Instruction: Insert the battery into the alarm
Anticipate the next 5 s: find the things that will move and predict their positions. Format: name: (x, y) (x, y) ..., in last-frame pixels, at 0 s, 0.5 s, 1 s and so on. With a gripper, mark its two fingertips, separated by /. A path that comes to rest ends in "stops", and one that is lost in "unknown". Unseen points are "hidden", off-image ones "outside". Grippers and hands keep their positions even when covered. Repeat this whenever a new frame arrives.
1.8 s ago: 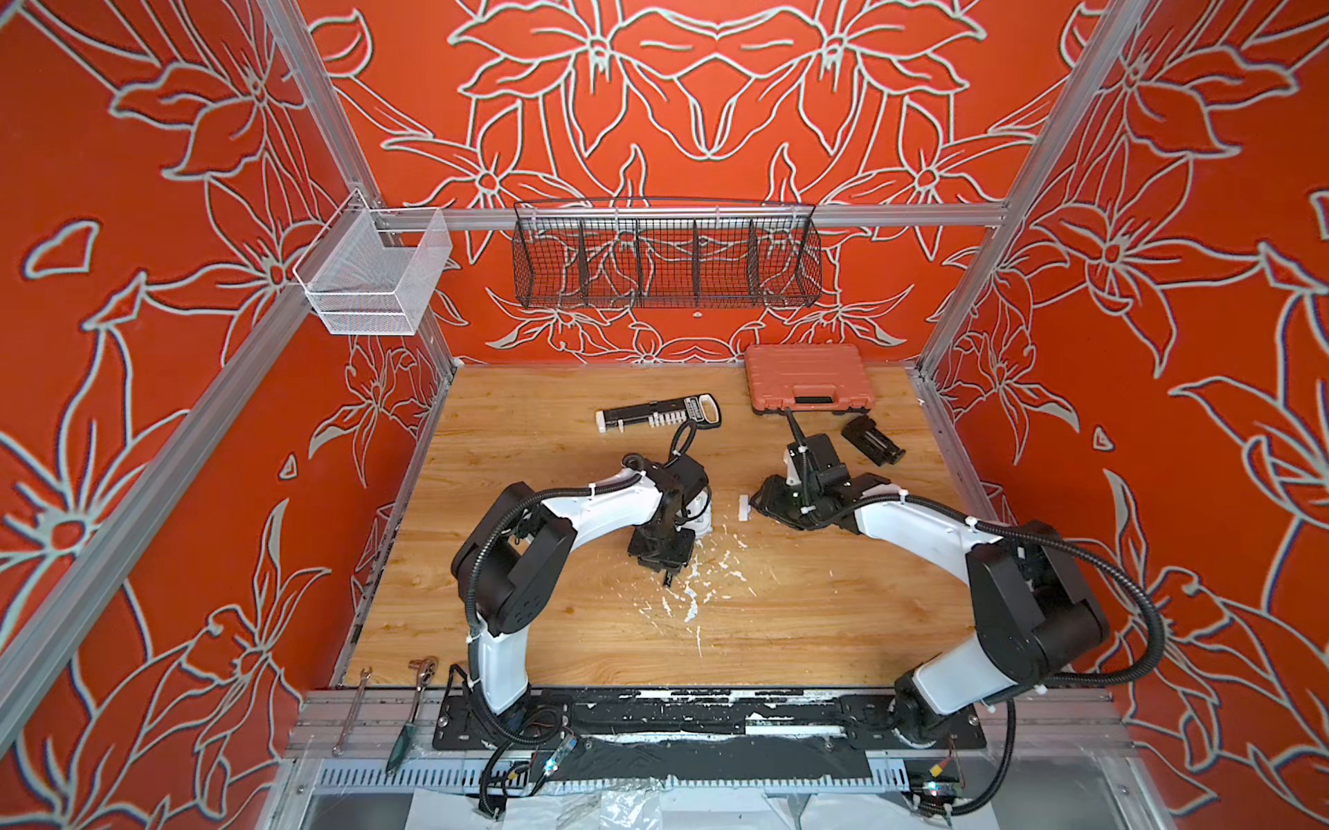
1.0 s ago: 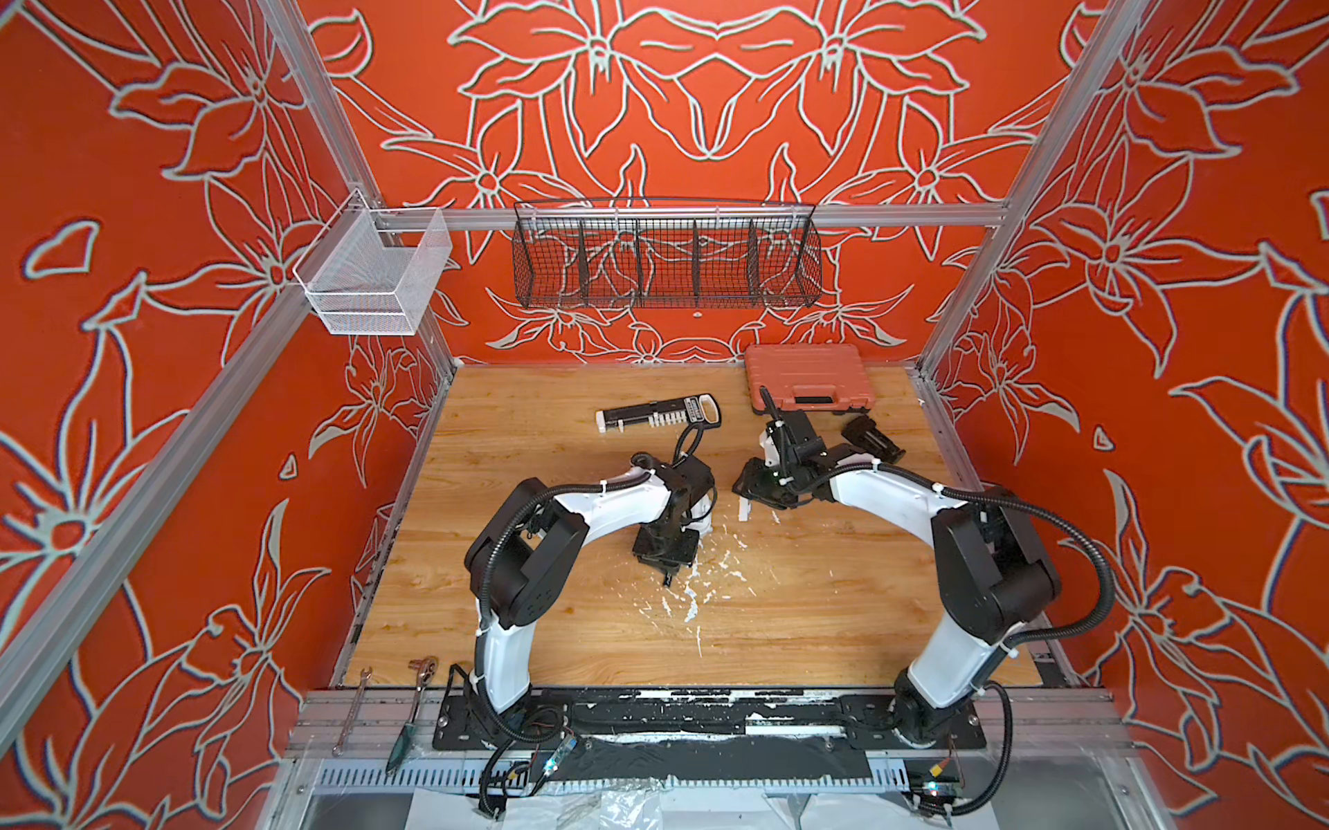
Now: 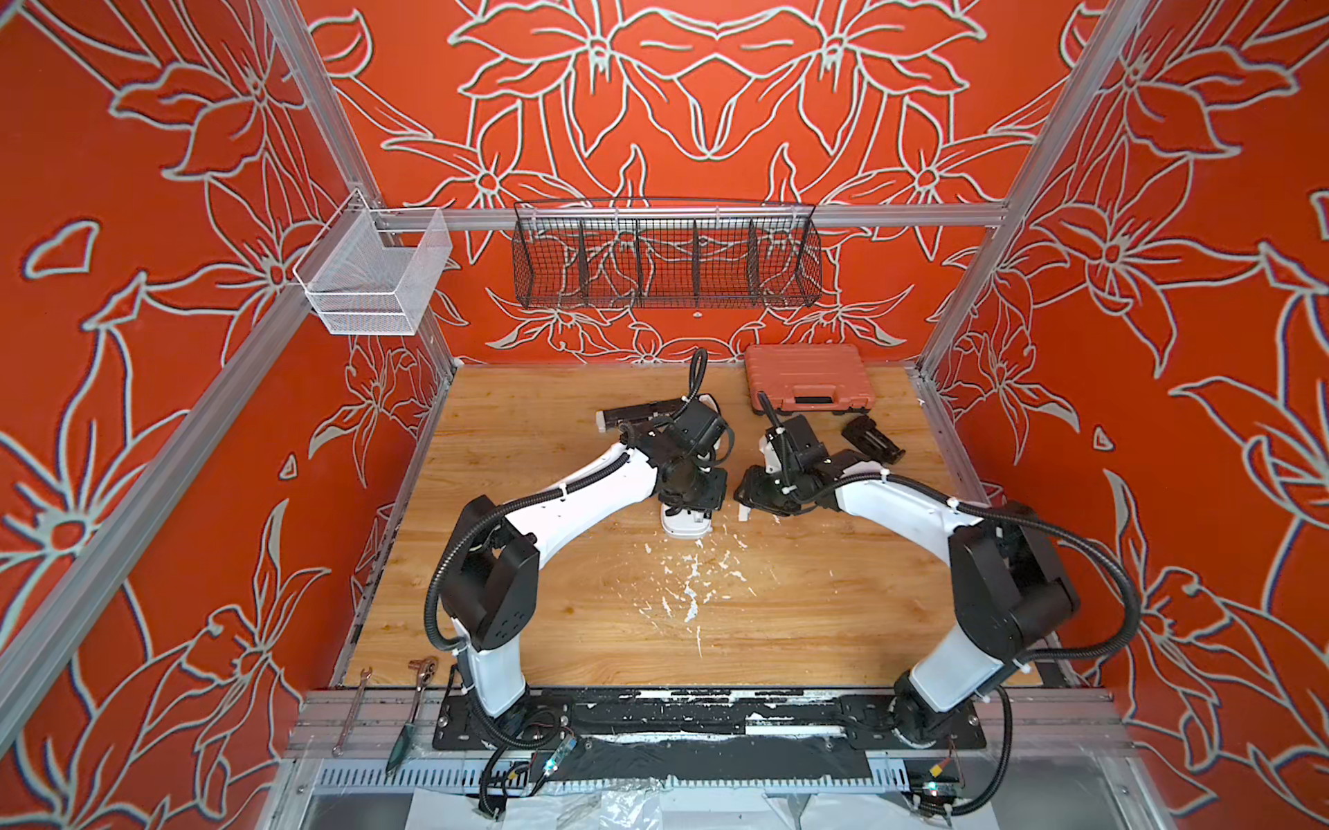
right gripper: (735, 494)/(739, 504) (754, 504)/(758, 515) (761, 515)/(765, 525) (765, 522)/(771, 533) (766, 525)/(773, 535) (766, 525)/(773, 535) (760, 519)/(767, 529) (733, 498)/(739, 507) (706, 483)/(712, 491) (701, 482)/(707, 490) (695, 477)/(701, 486)

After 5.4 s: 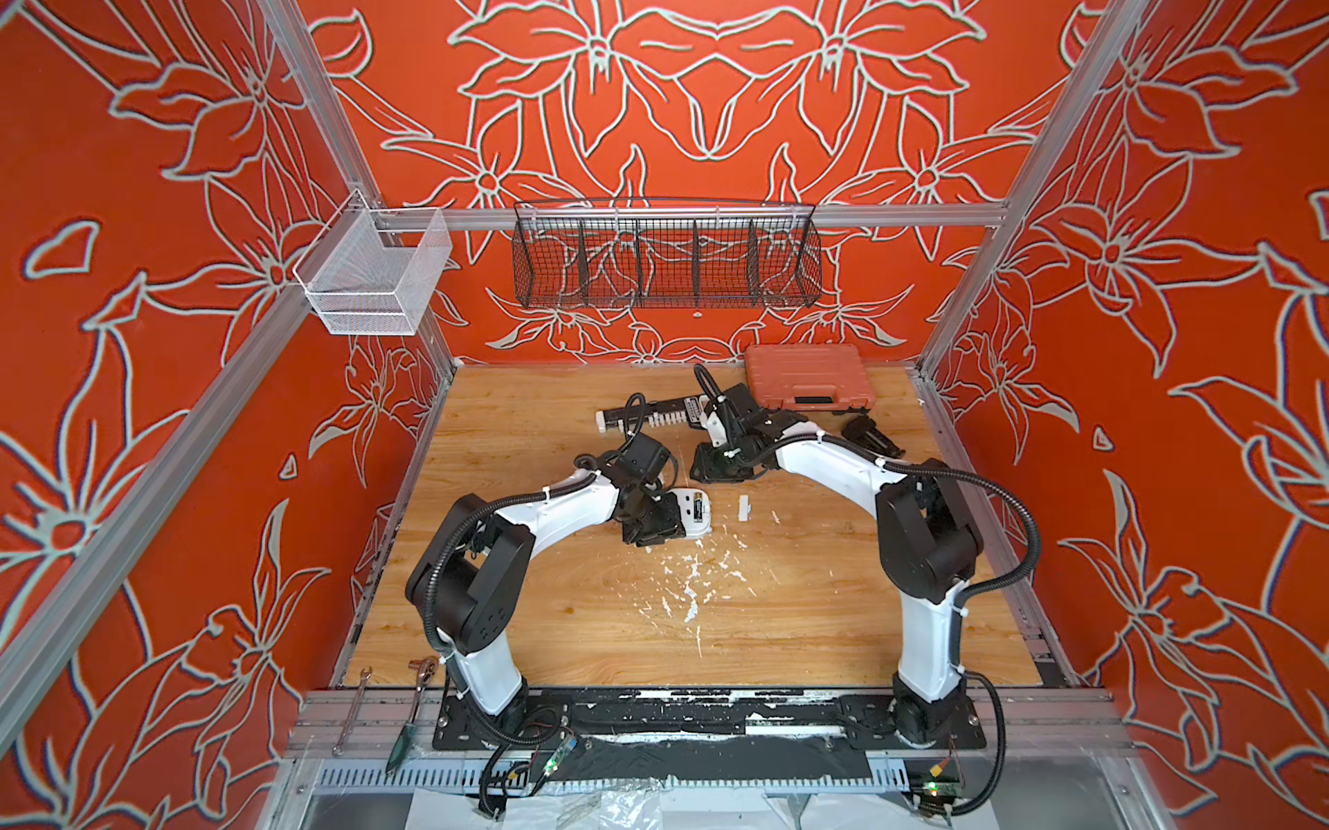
right gripper: (689, 473)/(696, 481) (684, 478)/(692, 486) (686, 483)/(694, 491) (688, 491)/(696, 499) (691, 497)/(699, 505) (702, 510)/(710, 519) (712, 494)/(718, 502) (712, 508)/(720, 518) (710, 518)/(719, 527) stops

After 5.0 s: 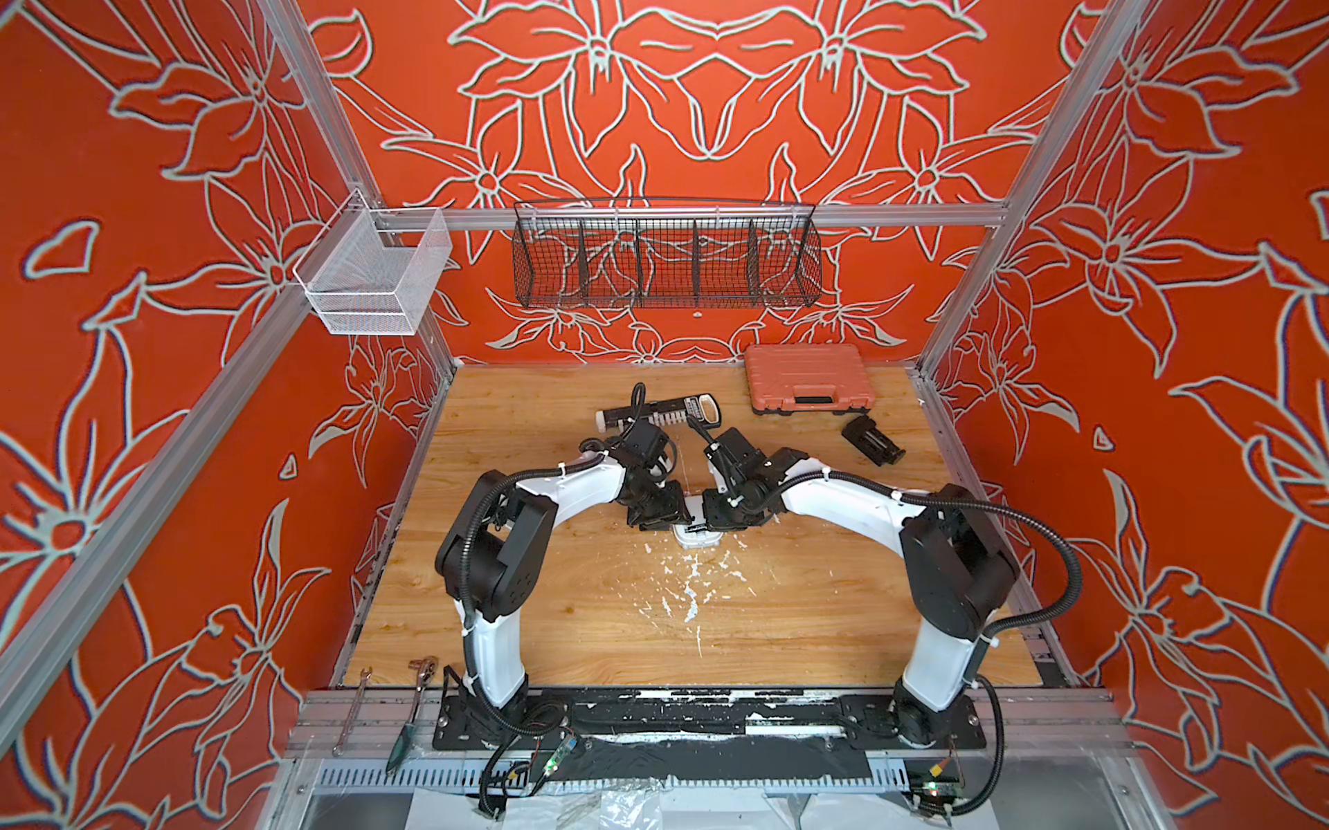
right gripper: (702, 523)/(710, 529) (700, 523)/(708, 529) (691, 523)/(702, 529) (689, 523)/(700, 529) (696, 518)/(705, 525) (709, 512)/(716, 521) (730, 505)/(735, 515) (747, 500)/(749, 510) stops

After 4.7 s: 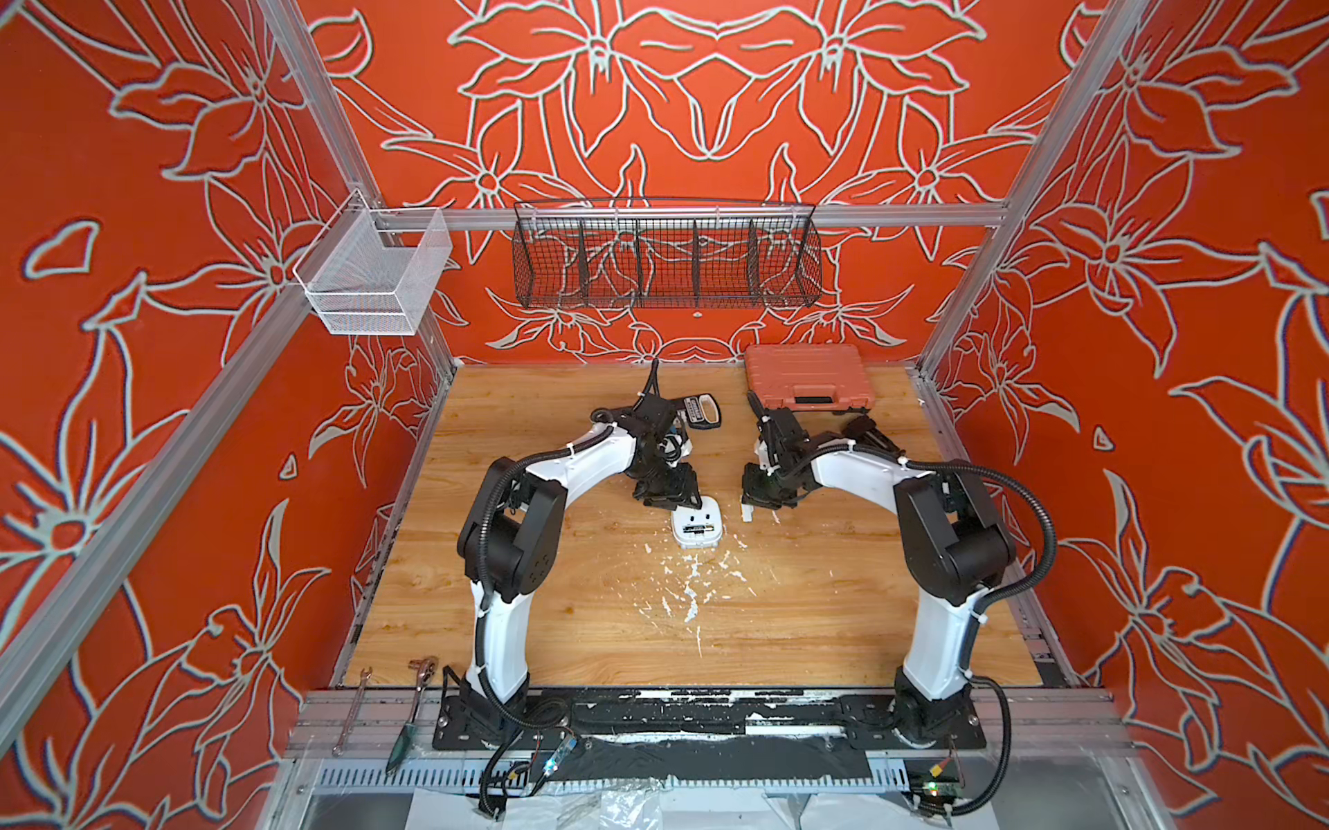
white battery cover: (748, 508) (745, 508) (745, 508) (743, 506) (742, 506) (750, 513) (754, 530) (767, 531) (775, 532) stops
left gripper: (691, 506)/(702, 502) (691, 505)/(702, 501) (691, 504)/(702, 500) (691, 504)/(702, 500) (691, 504)/(702, 500) (691, 494)/(702, 490) (701, 515)/(714, 517) (697, 559)/(707, 565) (698, 562)/(708, 568) (700, 553)/(710, 560) (700, 537)/(711, 546)
right gripper: (743, 496)/(748, 506) (744, 495)/(747, 502) (748, 497)/(750, 506) (747, 500)/(749, 510) (744, 500)/(746, 510) (754, 508)/(756, 519) (758, 524)/(760, 534) (772, 527)/(774, 537) (779, 528)/(781, 539) stops

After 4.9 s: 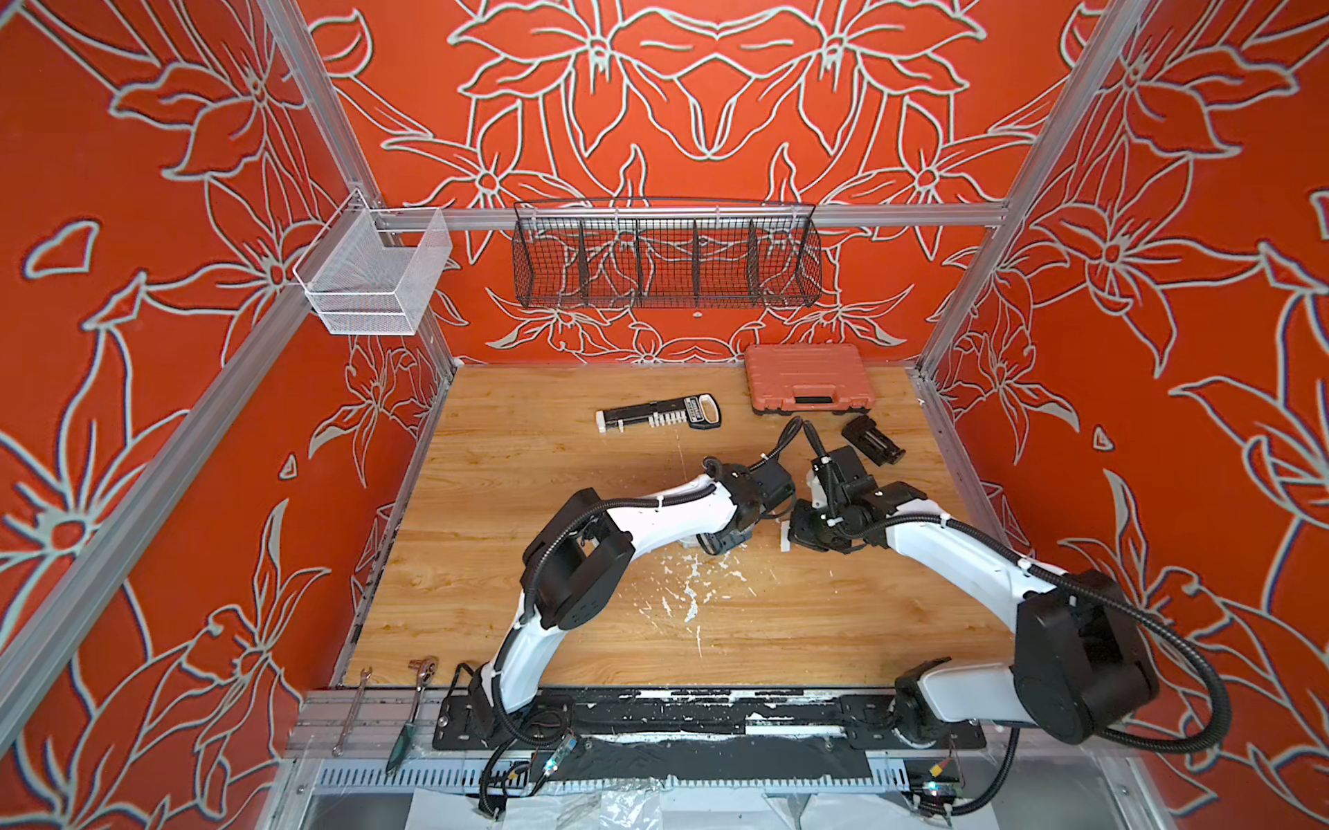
white battery cover: (785, 535) (784, 535) (769, 531) (721, 513) (712, 502) stops
left gripper: (702, 546)/(712, 554) (692, 506)/(704, 515) (679, 489)/(691, 492) (665, 483)/(675, 479) (667, 496)/(677, 492) (673, 502)/(683, 498) (681, 519)/(691, 515) (672, 508)/(681, 502) stops
right gripper: (789, 531)/(789, 542) (788, 531)/(788, 541) (774, 526)/(776, 537) (726, 507)/(728, 517) (718, 496)/(718, 506) (712, 492)/(712, 502) stops

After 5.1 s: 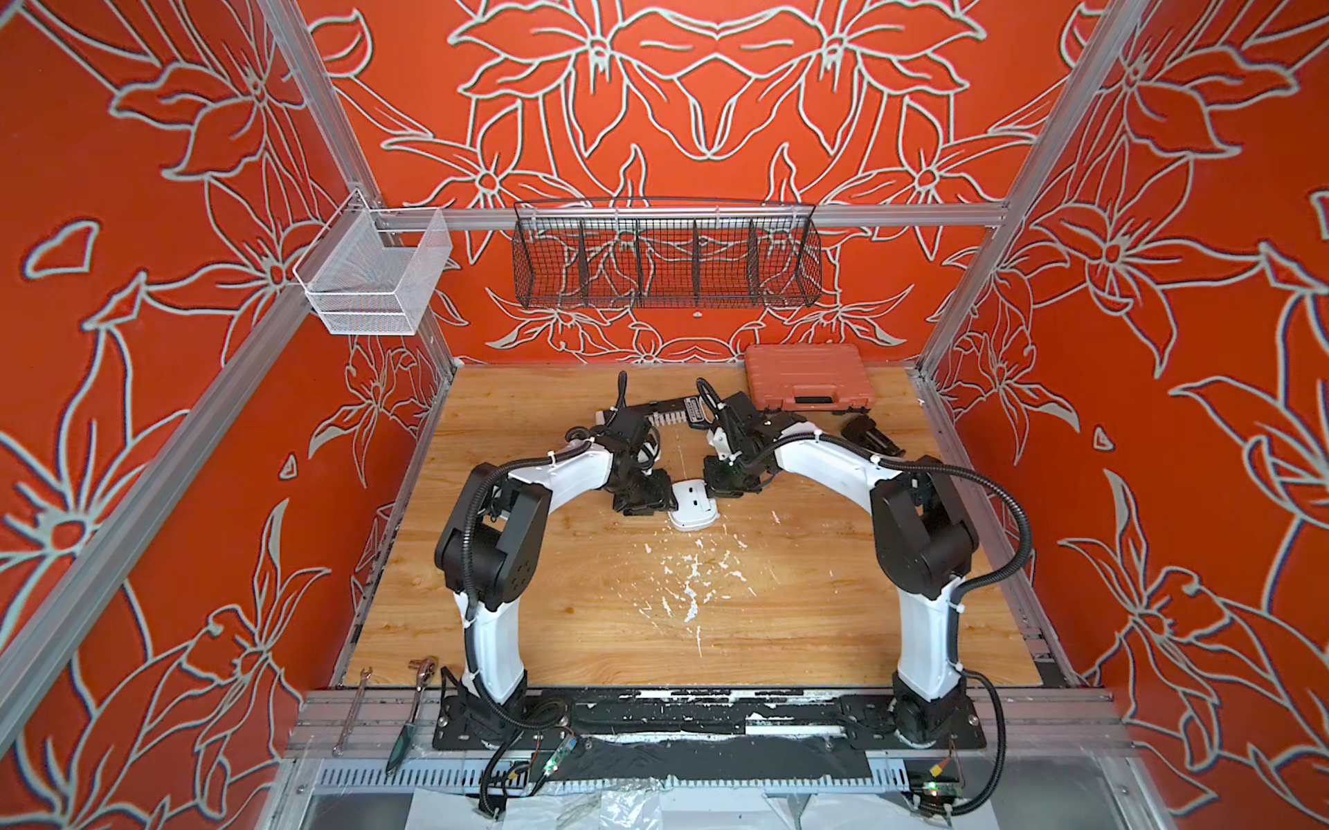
left gripper: (669, 513)/(677, 506) (671, 510)/(679, 506) (671, 510)/(679, 506) (671, 510)/(679, 506) (671, 510)/(679, 506) (671, 510)/(679, 506) (670, 511)/(679, 506) (666, 510)/(676, 504) (649, 495)/(667, 485) (633, 510)/(658, 491) (631, 513)/(656, 494)
right gripper: (704, 490)/(708, 498) (702, 490)/(706, 500) (700, 492)/(704, 502) (696, 488)/(702, 498) (695, 486)/(701, 494) (702, 488)/(707, 497) (706, 492)/(710, 502) (705, 492)/(710, 502) (683, 494)/(693, 516) (665, 497)/(675, 524) (658, 496)/(669, 523)

